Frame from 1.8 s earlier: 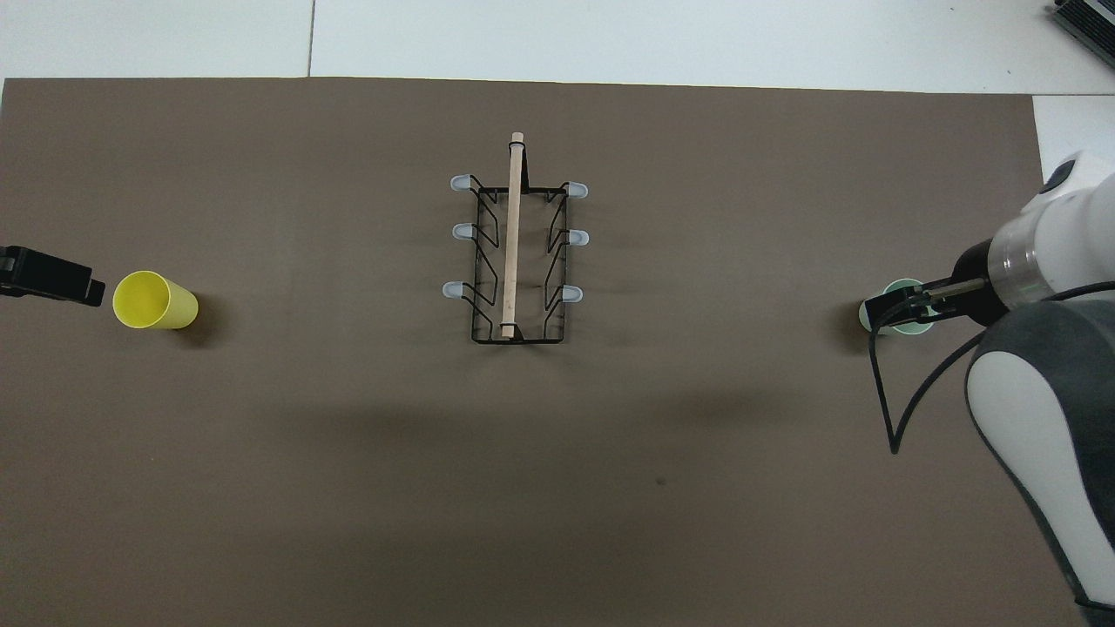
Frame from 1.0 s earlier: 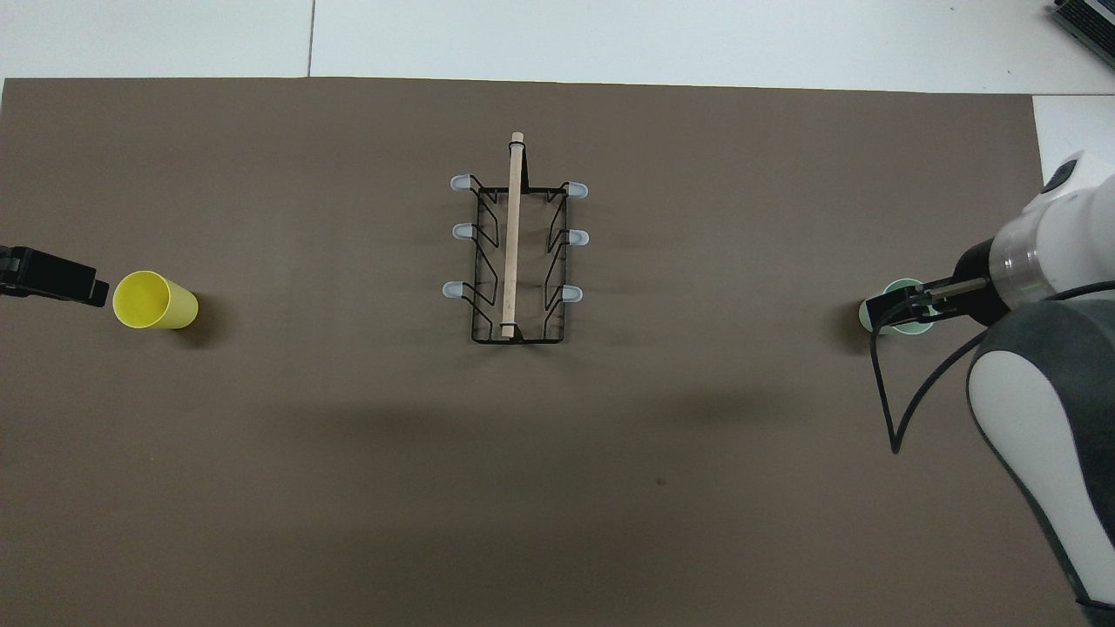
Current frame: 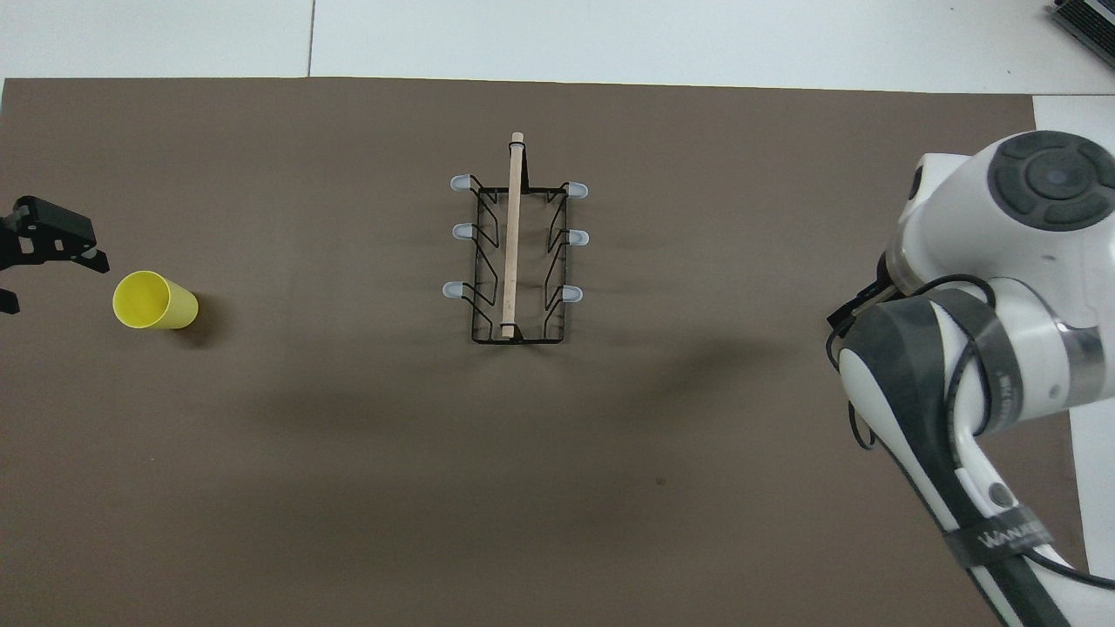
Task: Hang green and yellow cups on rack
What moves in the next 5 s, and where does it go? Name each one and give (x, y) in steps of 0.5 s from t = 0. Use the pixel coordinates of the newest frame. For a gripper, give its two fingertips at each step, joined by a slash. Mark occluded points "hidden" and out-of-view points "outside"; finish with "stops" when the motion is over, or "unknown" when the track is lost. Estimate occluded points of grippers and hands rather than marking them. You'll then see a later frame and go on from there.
robot's left gripper: (96, 264)/(11, 302) (91, 237)/(32, 298) (71, 221)/(32, 289) (71, 217)/(49, 284) (76, 251)/(64, 315) (85, 281)/(86, 345) (97, 300)/(115, 358) (121, 290)/(147, 342) (135, 291)/(163, 340) (154, 276)/(185, 325) (164, 278)/(186, 312)
robot's right gripper: (919, 278)/(852, 319) (896, 259)/(855, 318) (865, 265)/(847, 327) (863, 274)/(851, 336) (843, 283)/(845, 344) (840, 291)/(848, 350) (858, 286)/(867, 345) (873, 285)/(880, 345) (887, 283)/(893, 343) (899, 281)/(903, 341) (900, 281)/(904, 341)

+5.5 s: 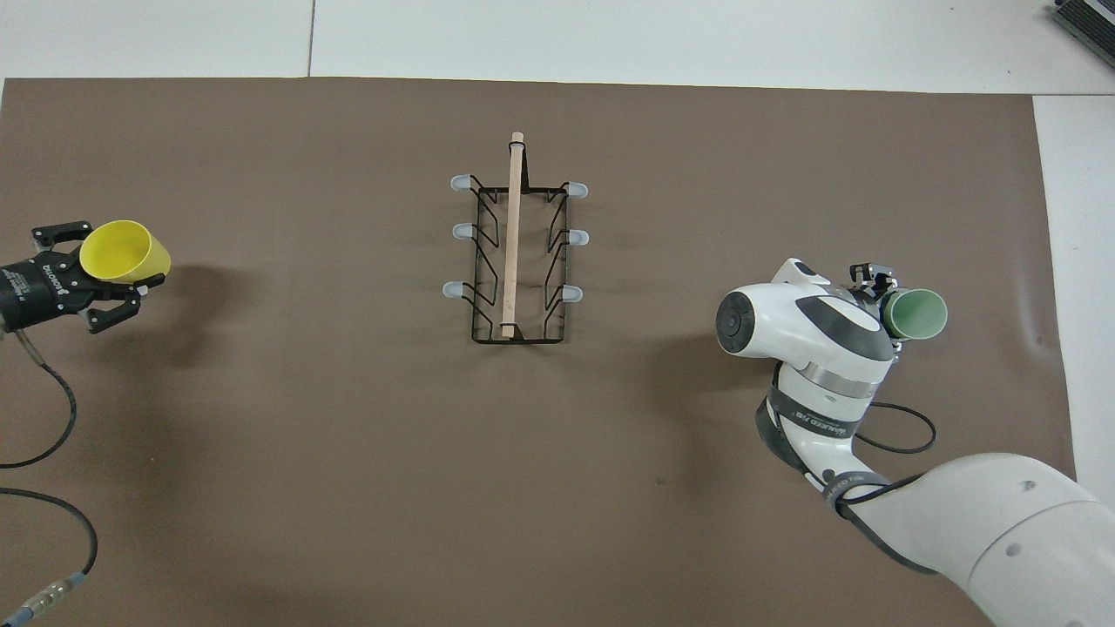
yellow cup: (125, 253) (127, 229) (154, 229) (210, 235) (266, 234) (323, 229) (356, 230) (380, 240) (401, 258) (422, 273) (446, 285)
pale green cup: (913, 313) (912, 310) (909, 305) hidden hidden (756, 235) (717, 209) (691, 198) (651, 190) (607, 222) (579, 255)
robot's left gripper: (133, 235)/(159, 273) (132, 206)/(152, 253) (165, 205)/(170, 258) (213, 204)/(201, 255) (259, 191)/(235, 239) (313, 184)/(278, 225) (362, 195)/(325, 232) (402, 215)/(364, 249) (417, 229)/(378, 262) (439, 249)/(400, 280) (457, 251)/(408, 290)
robot's right gripper: (904, 291)/(906, 334) (903, 288)/(905, 331) (898, 278)/(888, 321) (897, 269)/(875, 310) (819, 258)/(794, 299) (776, 221)/(743, 260) (734, 192)/(698, 232) (700, 185)/(673, 226) (651, 175)/(621, 215) (587, 207)/(551, 247) (578, 236)/(542, 277)

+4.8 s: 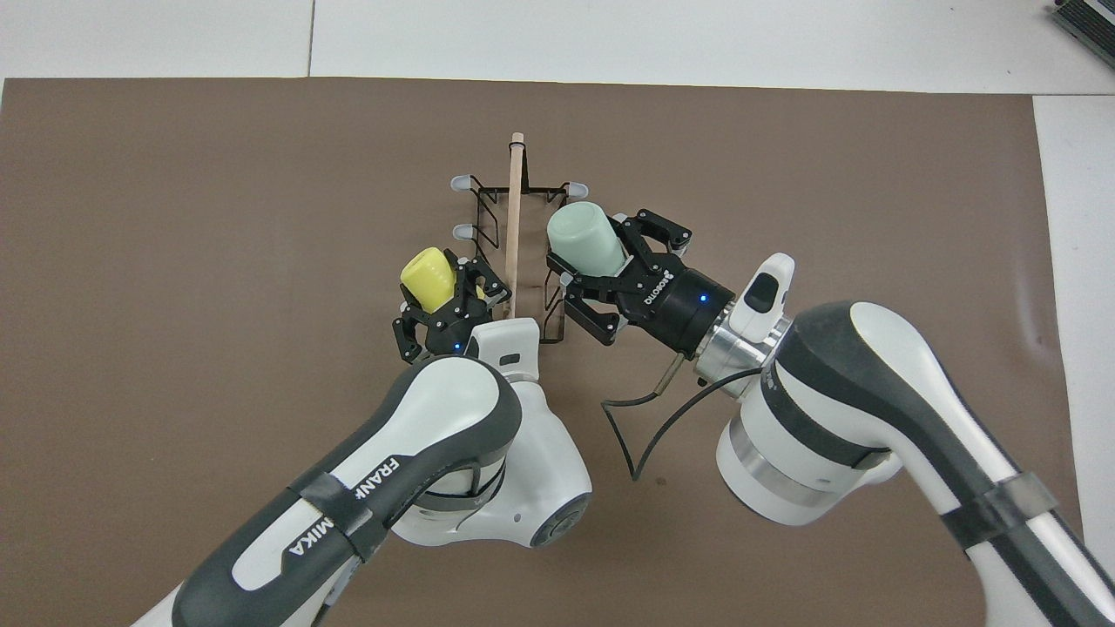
yellow cup: (434, 280) (460, 291) stops
pale green cup: (585, 240) (572, 271) (566, 284) (566, 284) (561, 268) (557, 260) (555, 278) (564, 299) stops
robot's left gripper: (446, 253)/(408, 283) (466, 240)/(411, 285) (451, 230)/(391, 275) (396, 203)/(328, 239) (346, 191)/(273, 220) (293, 177)/(213, 199) (208, 183)/(124, 194) (144, 212)/(56, 213) (100, 258)/(8, 255) (85, 281)/outside (70, 282)/outside
robot's right gripper: (586, 217)/(549, 257) (572, 246)/(538, 286) (566, 258)/(533, 298) (567, 259)/(534, 299) (557, 235)/(523, 276) (558, 232)/(524, 271) (555, 252)/(523, 288) (562, 275)/(531, 310) (579, 273)/(534, 321) (575, 258)/(525, 311) (630, 191)/(584, 263)

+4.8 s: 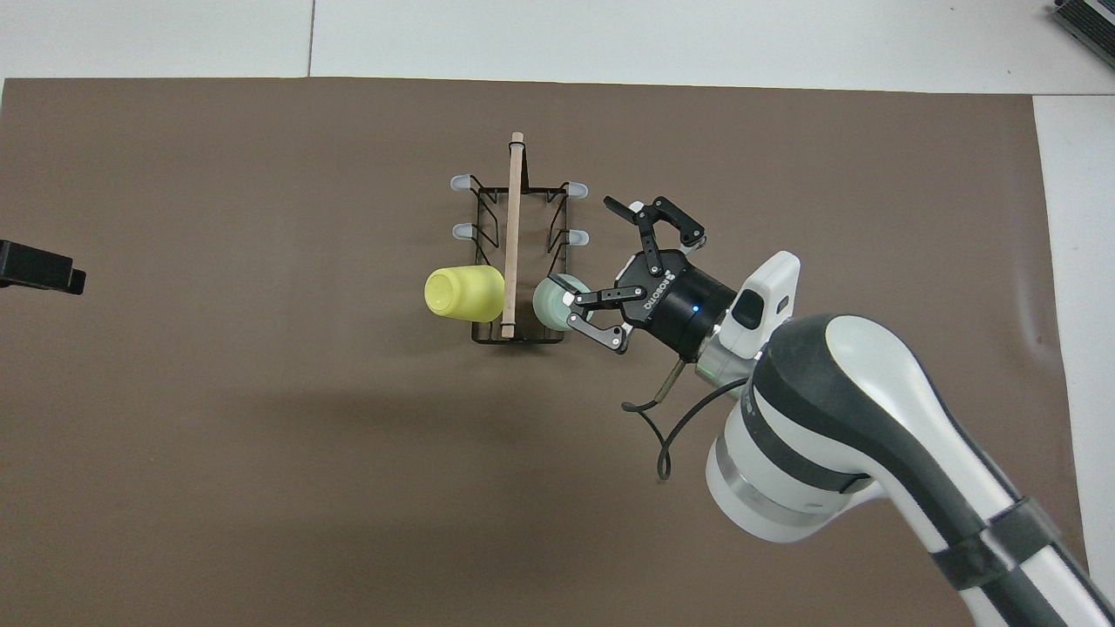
robot's left gripper: (73, 281)/outside (77, 283)/outside (84, 287)/outside (88, 287)/outside (90, 287)/outside (89, 293)/outside (87, 297)/outside (99, 297)/(6, 288) stops
robot's right gripper: (604, 206)/(553, 274) (662, 182)/(633, 258) (727, 206)/(720, 284) (777, 249)/(773, 322) (797, 274)/(768, 333) (826, 299)/(784, 348) (876, 310)/(817, 351) (914, 309)/(847, 339) (960, 305)/(881, 315) (961, 304)/(879, 302) (946, 300)/(863, 298)

